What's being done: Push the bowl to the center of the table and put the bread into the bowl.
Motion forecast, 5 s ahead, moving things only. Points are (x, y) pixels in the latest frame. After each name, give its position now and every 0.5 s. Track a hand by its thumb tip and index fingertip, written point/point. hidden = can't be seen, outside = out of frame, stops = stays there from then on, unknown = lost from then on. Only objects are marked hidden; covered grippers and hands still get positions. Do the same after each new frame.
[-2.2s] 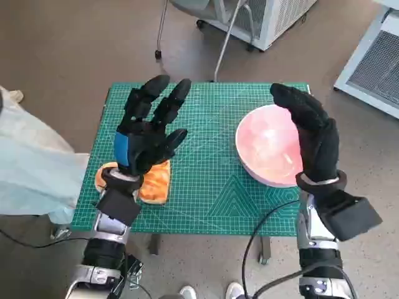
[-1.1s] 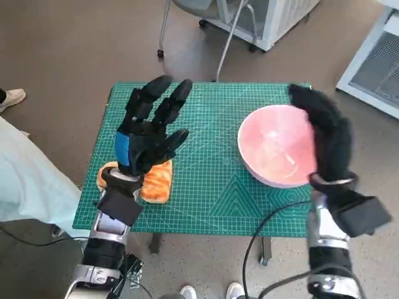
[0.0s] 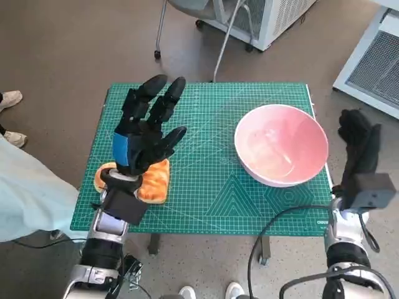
pink bowl: (282, 146) (270, 145) (257, 145) (242, 143) (237, 143) stops
hand on the left: (185, 129)/(183, 79) (178, 131)/(177, 81) (171, 133)/(169, 82) (164, 136)/(161, 83) (158, 138)/(152, 87) (158, 138)/(152, 88) (154, 141)/(149, 90) (144, 150)/(150, 104) (132, 163)/(154, 128) (120, 176)/(159, 151) (119, 174)/(160, 154)
hand on the right: (378, 126)/(354, 111) (363, 120)/(338, 109) (347, 115)/(322, 106) (329, 99)/(302, 91) (314, 91)/(288, 86) (306, 87)/(280, 85) (330, 76)/(300, 69) (350, 76)/(312, 61) (356, 94)/(305, 69) (362, 112)/(298, 77) (362, 114)/(297, 79)

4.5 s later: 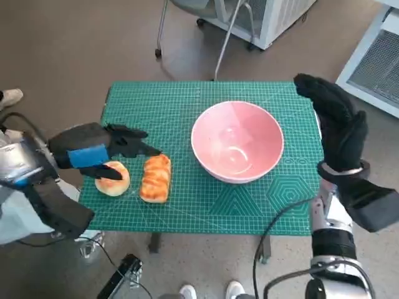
long bread loaf: (155, 179) (155, 179) (155, 179) (155, 179) (155, 179) (157, 179) (158, 179) (156, 176) (155, 161) (158, 140) (175, 125)
hand on the left: (120, 177)/(160, 153) (119, 174)/(160, 154) (123, 175)/(165, 158) (132, 180)/(172, 168) (137, 186)/(176, 178) (143, 188)/(178, 181) (145, 187)/(174, 184) (142, 183)/(171, 179) (140, 168)/(168, 160) (141, 148)/(169, 140) (157, 133)/(186, 124)
hand on the right: (362, 113)/(297, 77) (362, 114)/(297, 79) (362, 115)/(298, 80) (363, 117)/(300, 82) (364, 121)/(303, 85) (367, 124)/(305, 87) (366, 126)/(304, 89) (365, 127)/(303, 91) (363, 126)/(301, 92) (361, 127)/(300, 94) (361, 127)/(300, 95)

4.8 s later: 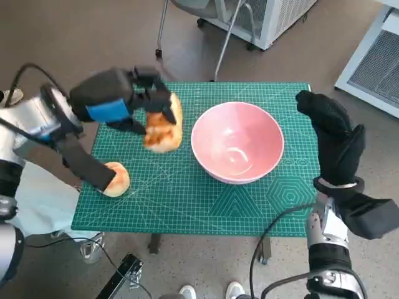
long bread loaf: (163, 123) (192, 128) (220, 133) (237, 138) (236, 143) (241, 143) (234, 145) (238, 146) (241, 144) stops
hand on the left: (145, 131)/(174, 122) (175, 136)/(204, 127) (205, 141)/(234, 131) (222, 143)/(254, 130) (220, 141)/(256, 120) (218, 137)/(257, 108) (190, 131)/(235, 96) (120, 147)/(165, 108) (91, 176)/(134, 130) (85, 183)/(125, 136) (89, 185)/(128, 147)
hand on the right: (361, 126)/(299, 94) (362, 128)/(300, 95) (362, 129)/(301, 96) (363, 130)/(301, 98) (362, 131)/(300, 99) (360, 131)/(299, 100) (352, 130)/(292, 100) (350, 127)/(288, 98) (340, 123)/(277, 95) stops

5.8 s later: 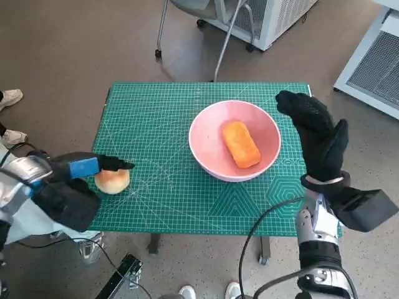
long bread loaf: (241, 144) (241, 144) (241, 144) (241, 144) (241, 144) (241, 144) (240, 144) (235, 146) (230, 148) stops
round bread bun: (112, 177) (113, 177) (115, 149) (128, 113) (157, 97) (196, 114) (225, 130) (216, 145) (209, 157) stops
hand on the left: (95, 189)/(133, 166) (106, 192)/(136, 175) (113, 166)/(138, 149) (127, 131)/(152, 112) (157, 118)/(183, 99) (193, 134)/(220, 118) (223, 146)/(252, 131) (226, 145)/(258, 117) (226, 143)/(260, 104) (212, 127)/(230, 80) (199, 110)/(199, 54)
hand on the right: (343, 121)/(280, 94) (346, 124)/(283, 97) (347, 125)/(284, 98) (346, 124)/(283, 98) (348, 126)/(285, 99) (353, 128)/(289, 101) (359, 130)/(294, 101) (364, 129)/(299, 99) (371, 126)/(306, 93) (376, 113)/(308, 76) (373, 102)/(305, 63)

